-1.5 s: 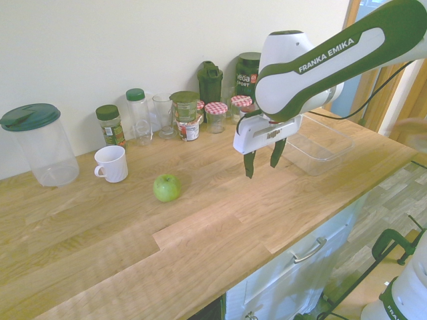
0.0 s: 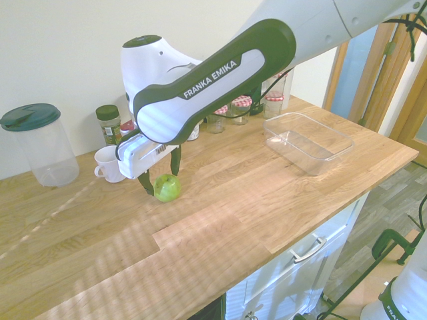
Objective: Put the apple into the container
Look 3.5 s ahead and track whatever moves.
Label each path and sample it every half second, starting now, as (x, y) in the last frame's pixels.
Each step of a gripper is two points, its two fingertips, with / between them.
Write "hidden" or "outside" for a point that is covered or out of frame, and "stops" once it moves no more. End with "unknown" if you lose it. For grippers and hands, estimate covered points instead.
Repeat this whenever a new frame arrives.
green apple: (167, 188) (167, 188) (167, 188) (174, 159) (218, 113) (290, 118) (304, 129) (300, 139)
robot gripper: (152, 195)/(175, 175) (154, 199)/(174, 180) (156, 199)/(174, 182) (163, 168)/(182, 152) (207, 121)/(228, 107) (280, 123)/(299, 115) (294, 135)/(312, 125) (290, 143)/(308, 134)

